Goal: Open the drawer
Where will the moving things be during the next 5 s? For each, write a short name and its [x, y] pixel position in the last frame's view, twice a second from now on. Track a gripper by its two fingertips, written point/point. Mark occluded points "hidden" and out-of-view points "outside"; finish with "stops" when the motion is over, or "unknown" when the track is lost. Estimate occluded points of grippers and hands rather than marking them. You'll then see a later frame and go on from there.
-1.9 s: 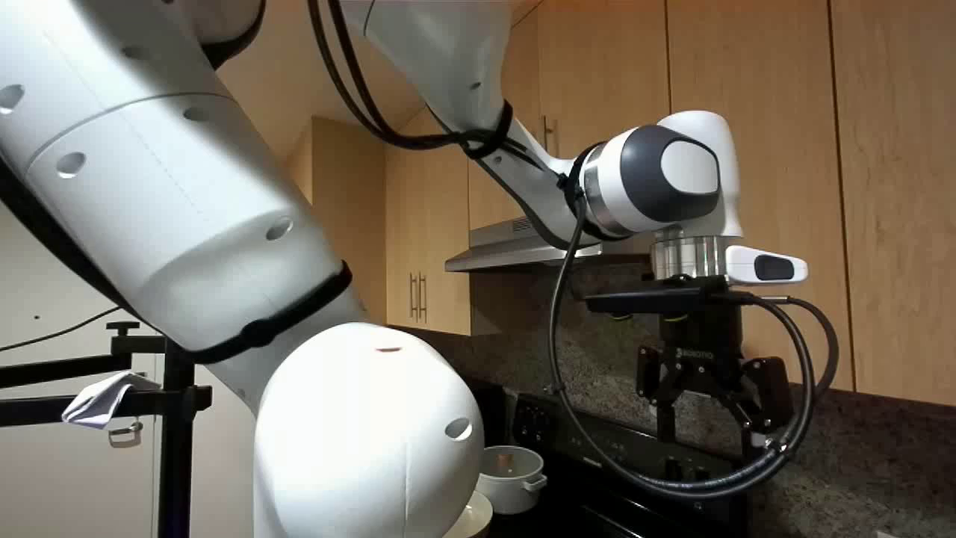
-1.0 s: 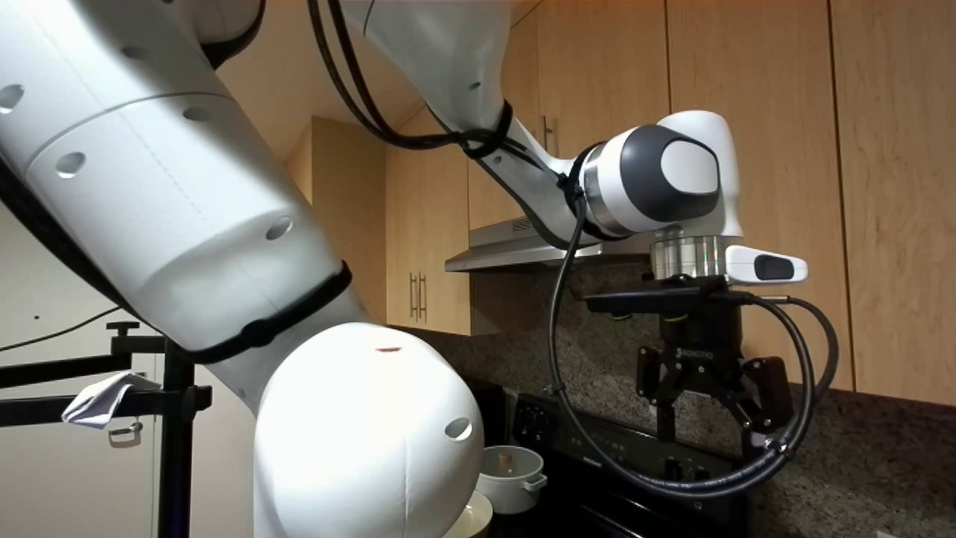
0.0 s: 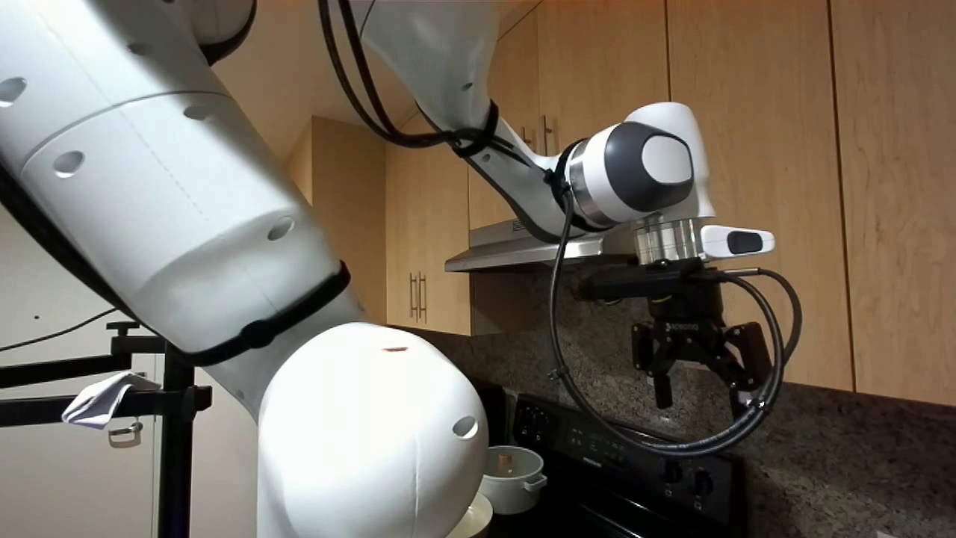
gripper: [743, 427]/[670, 410] [711, 376]/[656, 375] [692, 365]/[652, 364] [705, 356]/[666, 356] [739, 345]/[703, 352] [745, 336]/[708, 346] [703, 325]/[670, 333] [708, 315]/[684, 323] [723, 326]/[699, 330] [727, 315]/[703, 318] [734, 304]/[709, 304]

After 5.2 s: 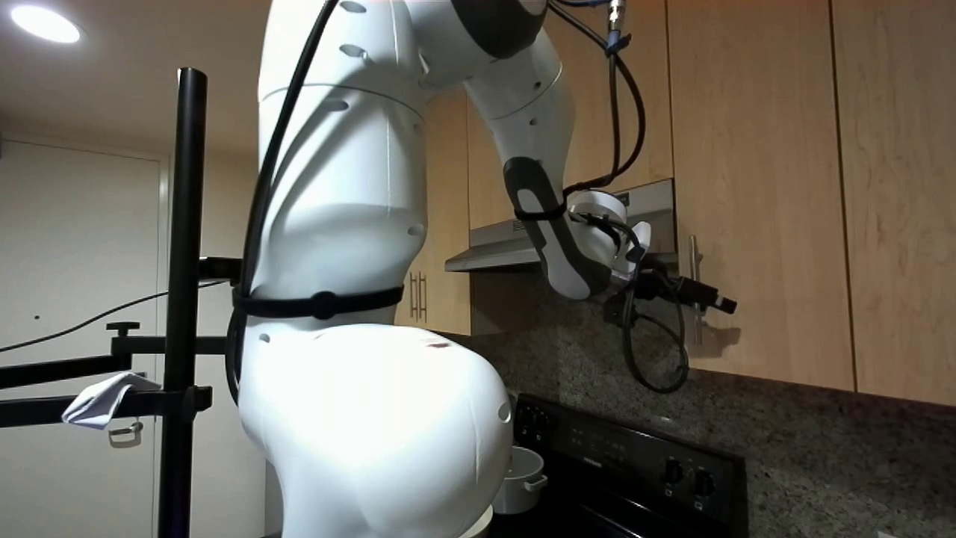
gripper: [733, 306]/[708, 304] [732, 310]/[705, 305] [729, 311]/[700, 305] [727, 312]/[695, 305] [728, 310]/[693, 306] [730, 308]/[691, 306] [739, 309]/[693, 312] [836, 377]/[760, 388] outside/[847, 422] [823, 368]/[747, 395] [724, 314]/[667, 344]

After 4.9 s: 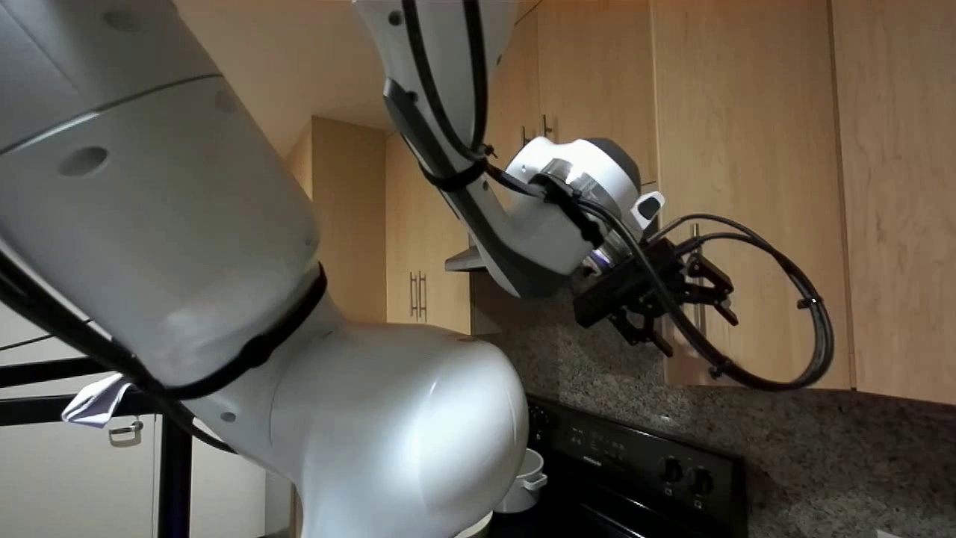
gripper: [733, 323]/[675, 352] [664, 272]/[614, 304] [648, 258]/[600, 284] [653, 259]/[610, 278] [662, 257]/[623, 274] [681, 255]/[641, 271] [698, 257]/[657, 273] [708, 258]/[667, 273] [718, 261]/[677, 274] stops

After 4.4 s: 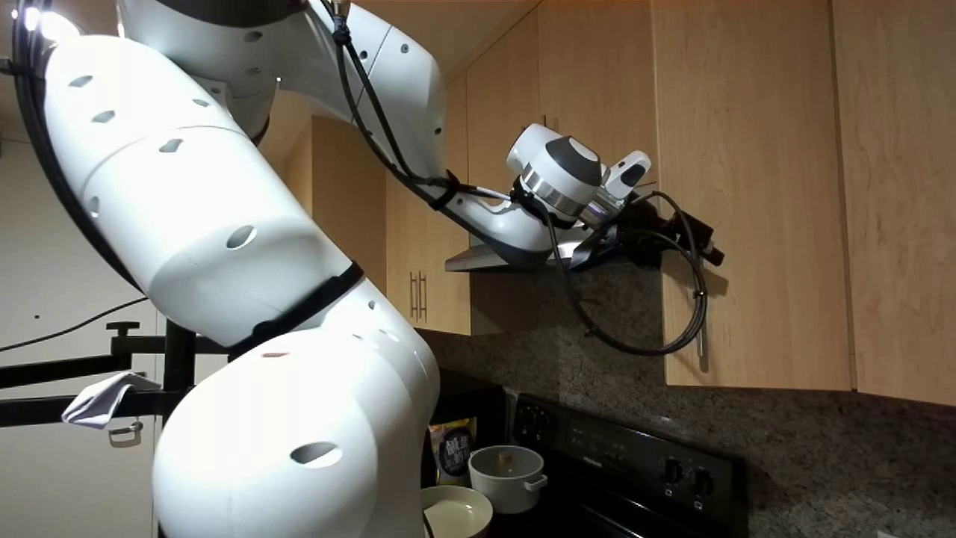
wooden cabinet door with metal handle: [750, 188] [756, 189] [763, 190] [773, 192] [798, 195] [813, 197] stops
gripper: [719, 261]/[679, 273] [722, 260]/[682, 271] [739, 260]/[695, 269] [776, 251]/[722, 261] [827, 237]/[760, 249] [886, 244]/[803, 254] [786, 307]/[715, 316] [737, 337]/[672, 344] [700, 349]/[641, 353] [689, 373]/[634, 373] [681, 393]/[630, 388]

